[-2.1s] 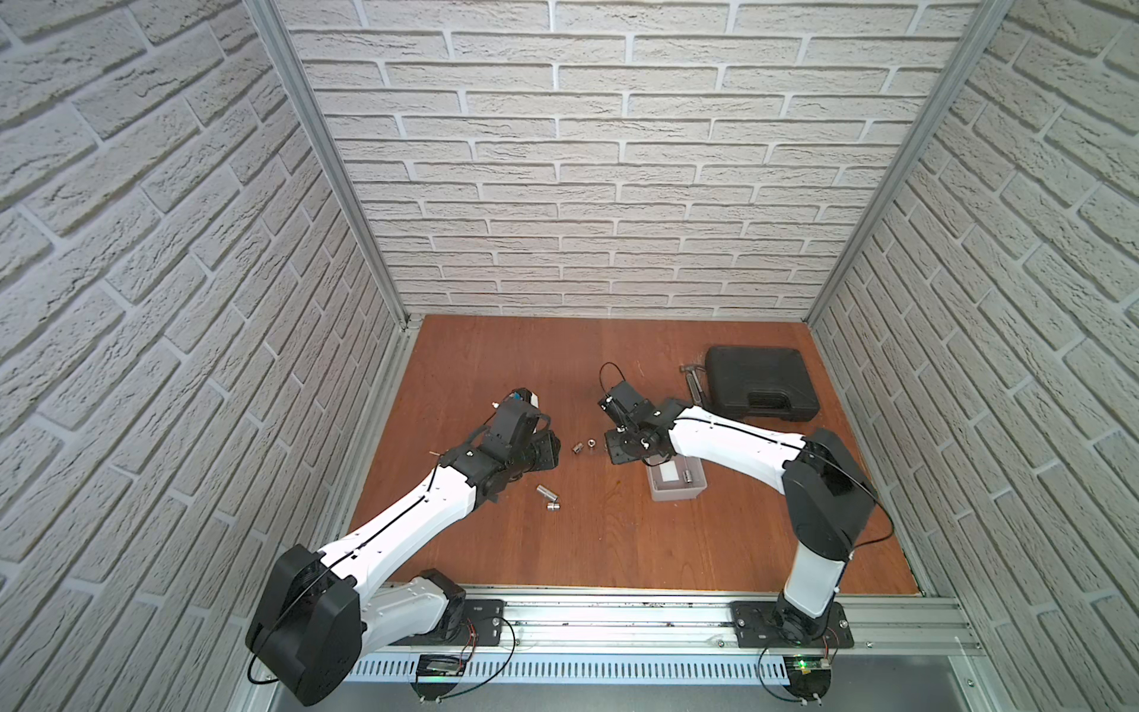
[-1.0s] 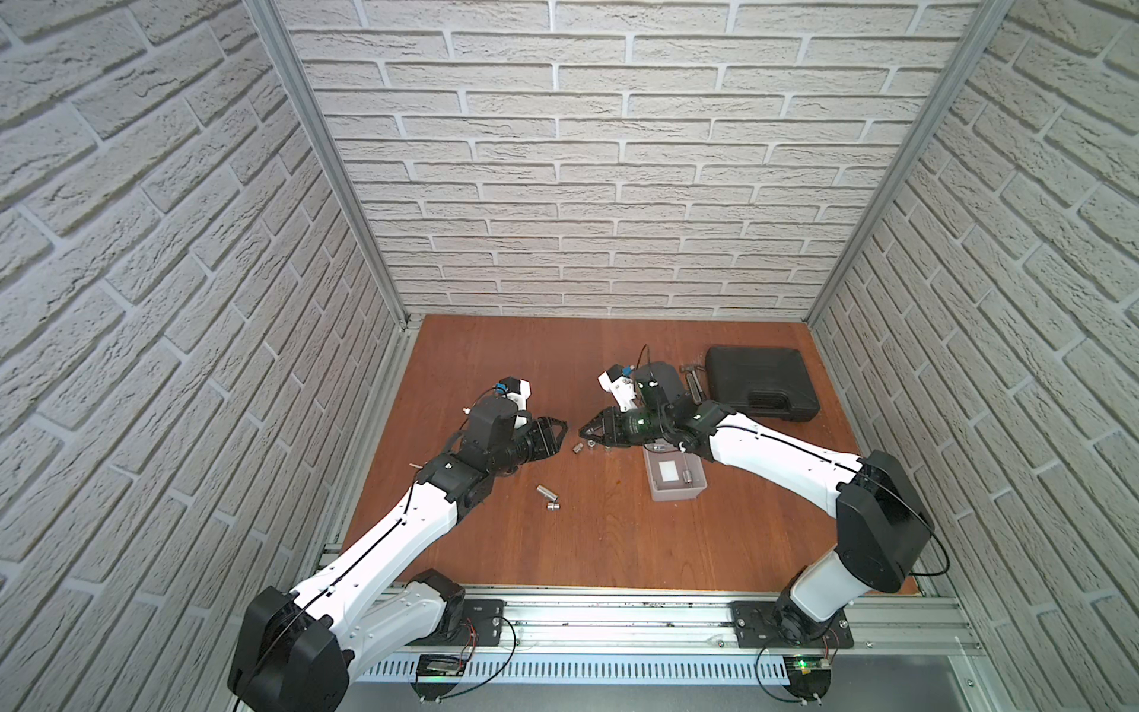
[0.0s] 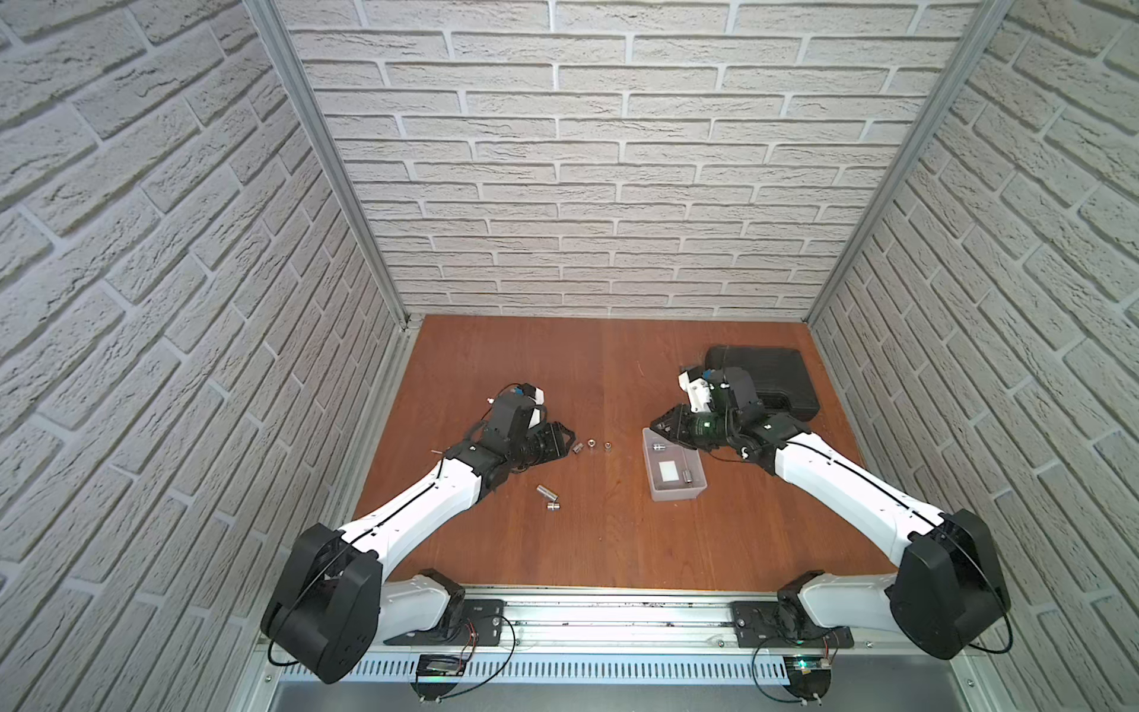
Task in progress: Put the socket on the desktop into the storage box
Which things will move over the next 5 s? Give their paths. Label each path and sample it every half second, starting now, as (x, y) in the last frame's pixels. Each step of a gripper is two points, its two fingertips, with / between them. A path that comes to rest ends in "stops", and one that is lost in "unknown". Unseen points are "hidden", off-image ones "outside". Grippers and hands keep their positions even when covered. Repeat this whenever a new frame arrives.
robot's left gripper: (558, 442)/(574, 437) (557, 448)/(573, 443) (556, 449)/(572, 444) (556, 449)/(572, 444) (556, 459)/(575, 457) (556, 496)/(579, 500) (546, 508)/(568, 512) stops
robot's right gripper: (650, 426)/(656, 428) (661, 443)/(668, 445) (661, 451)/(669, 453) (655, 449)/(670, 451) (641, 449)/(650, 449) stops

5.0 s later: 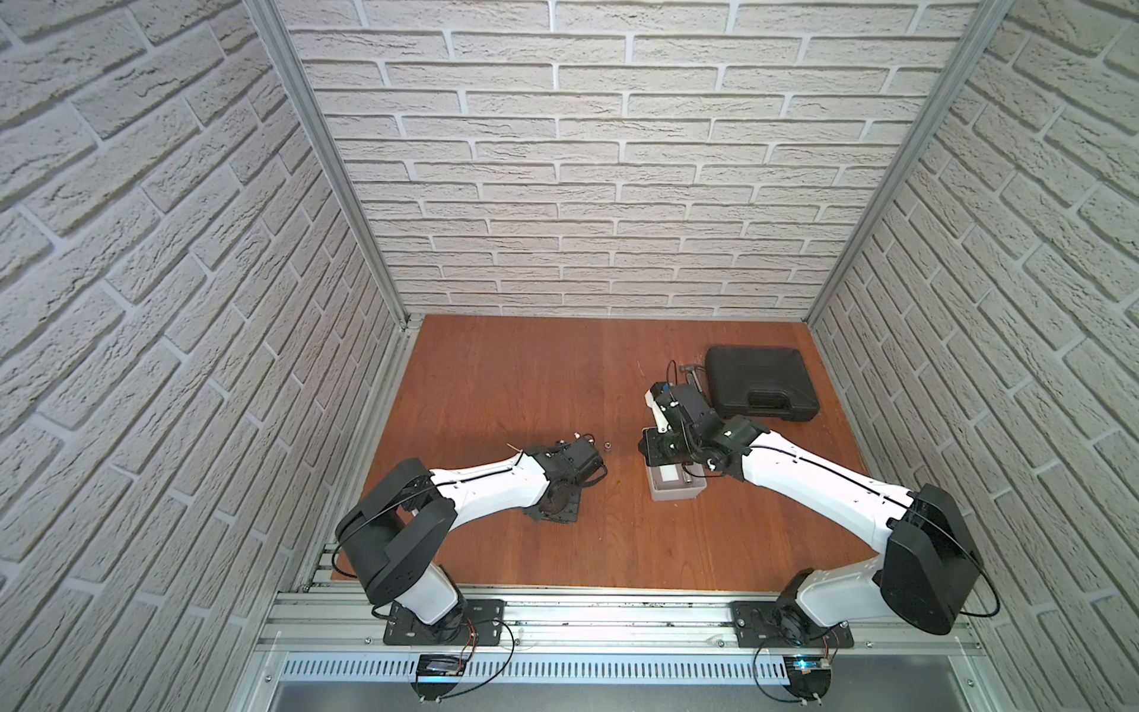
short silver socket: hidden hidden hidden (618, 408) (636, 413) hidden hidden hidden (676, 457) hidden hidden
robot's left gripper: (548, 510)/(561, 512) (551, 504)/(563, 505) (565, 467)/(576, 467) (604, 419)/(610, 417) (623, 412)/(628, 410) (657, 422)/(665, 421) (675, 446)/(685, 448) (669, 450)/(687, 454) (630, 422)/(651, 430) (558, 447)/(581, 449) (544, 456)/(565, 455)
robot's right gripper: (637, 447)/(644, 446) (639, 445)/(646, 444) (662, 432)/(668, 433) (665, 428)/(670, 430) (680, 427)/(685, 430) (705, 436)/(710, 439) (714, 442)/(719, 445) (714, 441)/(719, 445) (696, 441)/(702, 444) (624, 445)/(638, 445) (599, 442)/(615, 440)

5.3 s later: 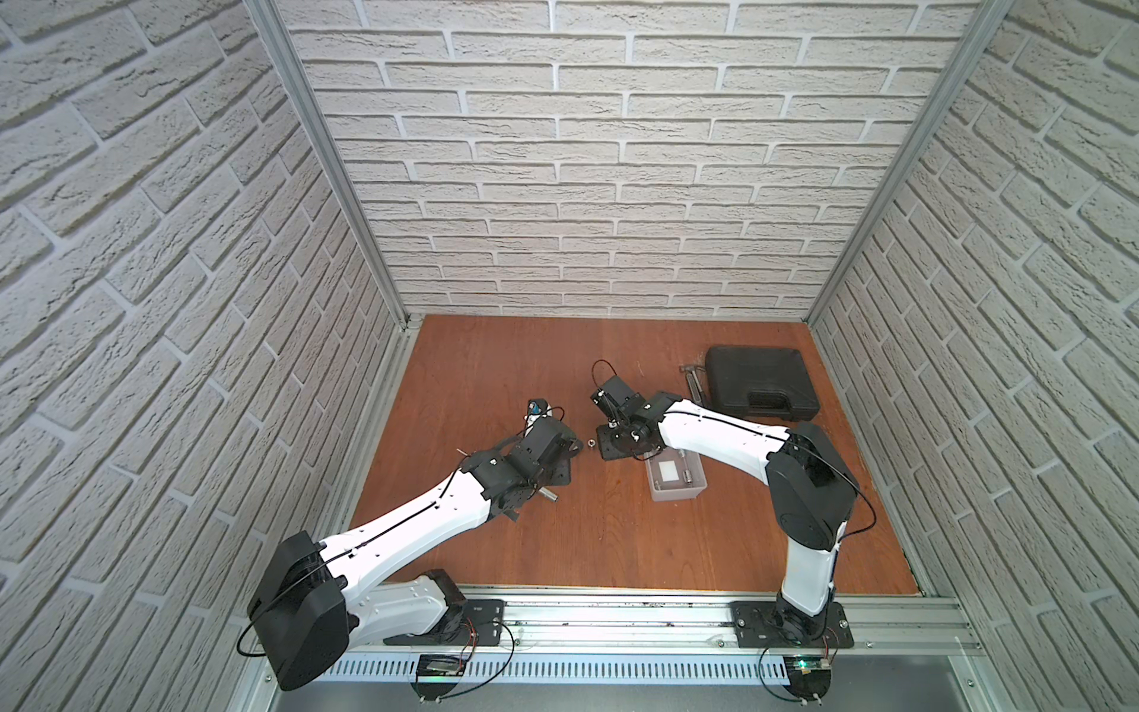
robot's left gripper: (543, 457)/(565, 456) (544, 460)/(567, 459) (545, 462)/(568, 461) (545, 462)/(567, 461) (545, 463)/(568, 462) (545, 463)/(568, 462) (549, 462)/(570, 461) (558, 463)/(577, 462) (562, 462)/(582, 461) stops
robot's right gripper: (600, 448)/(615, 446) (598, 446)/(612, 444) (598, 447)/(611, 444) (600, 448)/(610, 446) (601, 449)/(610, 447) (602, 448)/(607, 447) (608, 443)/(614, 442) (619, 449)/(625, 449) (638, 440)/(642, 441) (641, 442)/(644, 443) (649, 438)/(652, 440)

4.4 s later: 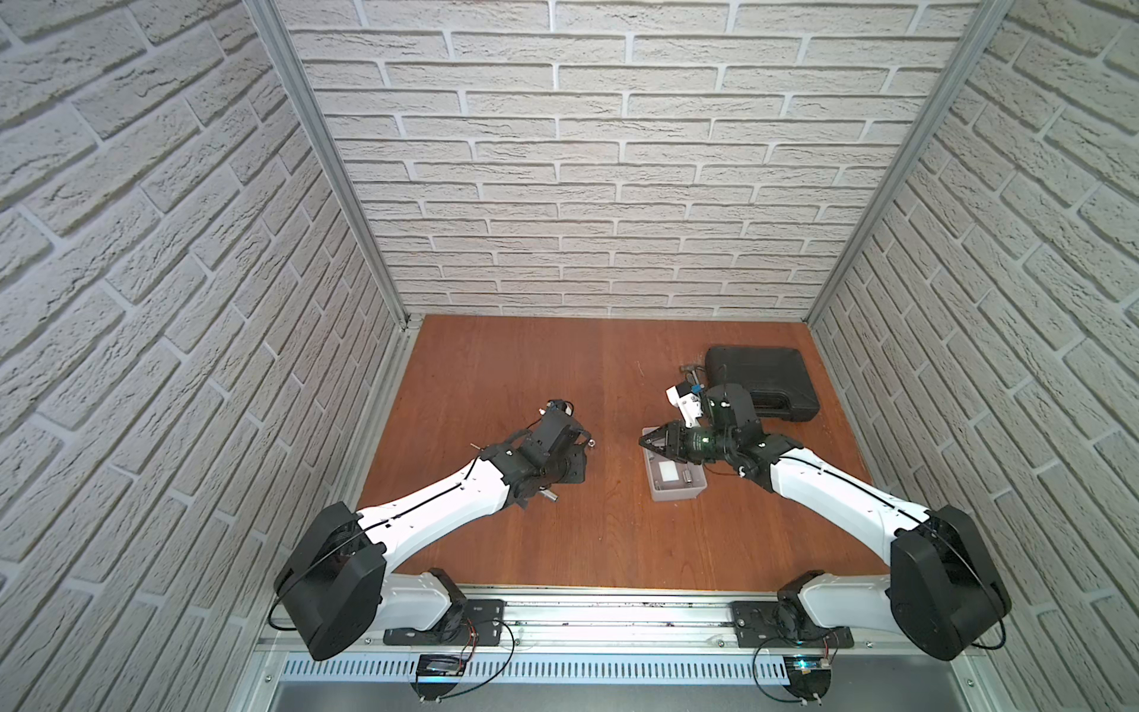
tiny silver socket: (641, 440) (647, 437) (656, 435) (661, 439) (668, 447) (673, 452) (669, 454) stops
robot's right gripper: (640, 442)/(643, 443) (646, 437)/(649, 439) (656, 435)/(658, 437) (663, 439)/(666, 442) (668, 448)/(672, 450) (675, 456)/(679, 459) (670, 454)/(682, 460) (672, 449)/(687, 454) stops

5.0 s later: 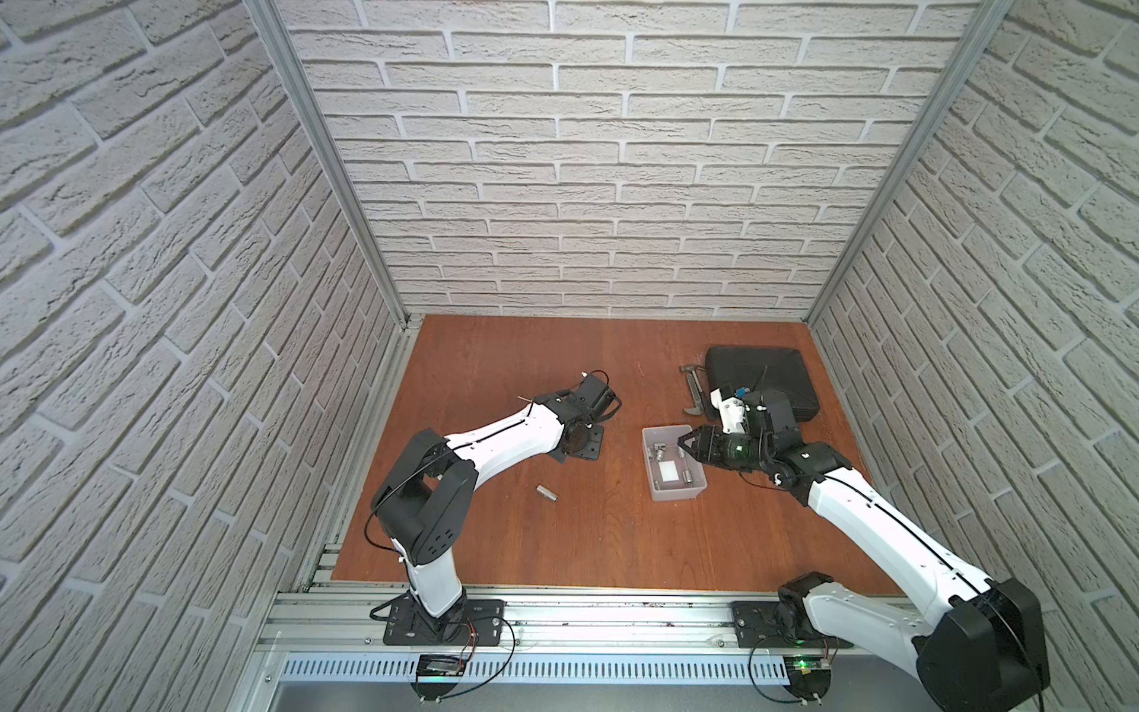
robot's left gripper: (572, 444)/(590, 447) (567, 446)/(582, 449) (566, 450)/(581, 452) (564, 448)/(578, 450) (564, 442)/(577, 444) (566, 442)/(574, 443) (563, 446)/(570, 446) (563, 441)/(571, 440) (585, 441)/(591, 439) (615, 443)/(620, 442) (631, 439)/(637, 439)
robot's right gripper: (677, 442)/(690, 446) (676, 442)/(688, 446) (676, 443)/(688, 447) (676, 443)/(688, 447) (676, 443)/(688, 447) (676, 443)/(688, 447) (675, 444)/(687, 448) (671, 443)/(682, 447) (661, 445)/(671, 448) (653, 440)/(662, 444) (674, 446)/(683, 450)

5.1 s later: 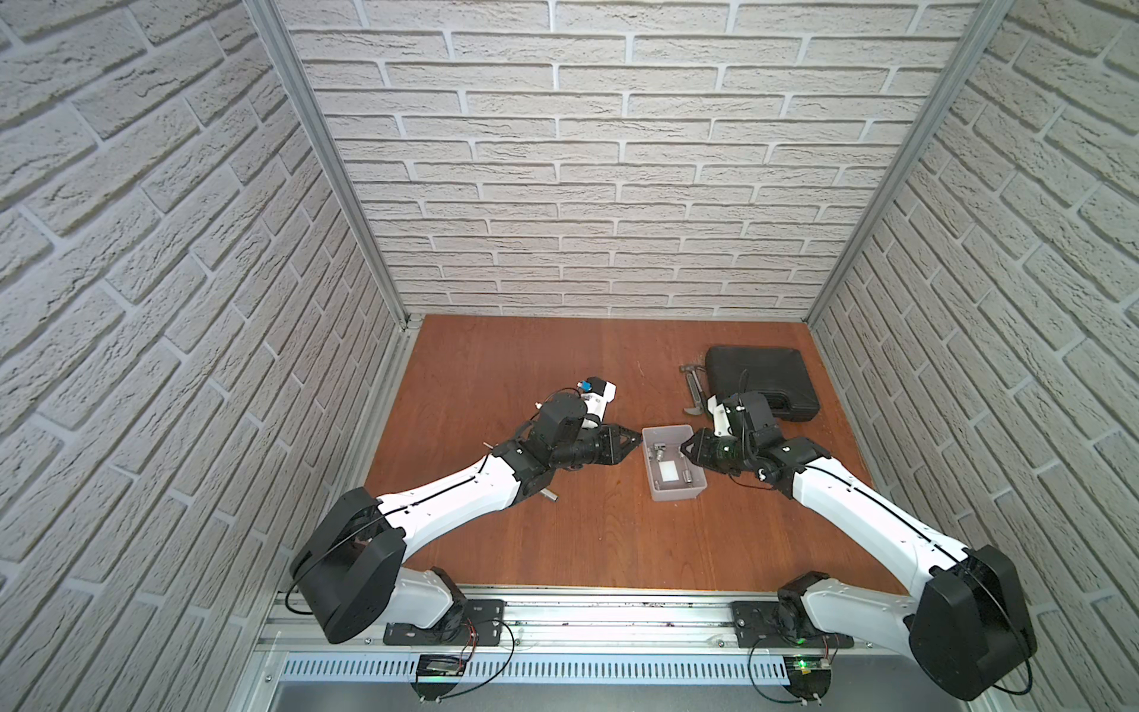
medium silver socket: (641, 438) hidden hidden hidden hidden hidden hidden (678, 475) stops
robot's left gripper: (635, 439)/(641, 439) (663, 435)/(670, 436) (671, 447)/(678, 448) (679, 445)/(686, 447) (675, 460)/(682, 462) (672, 462)/(679, 465) (672, 461)/(679, 463) (672, 459)/(681, 462) (672, 446)/(688, 451) (622, 424)/(637, 427) (574, 441)/(591, 442)
robot's right gripper: (680, 447)/(690, 451) (710, 448)/(721, 453) (721, 453)/(732, 458) (731, 457)/(742, 462) (736, 456)/(748, 462) (734, 457)/(746, 462) (730, 457)/(741, 462) (727, 455)/(738, 460) (726, 455)/(737, 460) (710, 452)/(719, 457) (686, 457)/(696, 460)

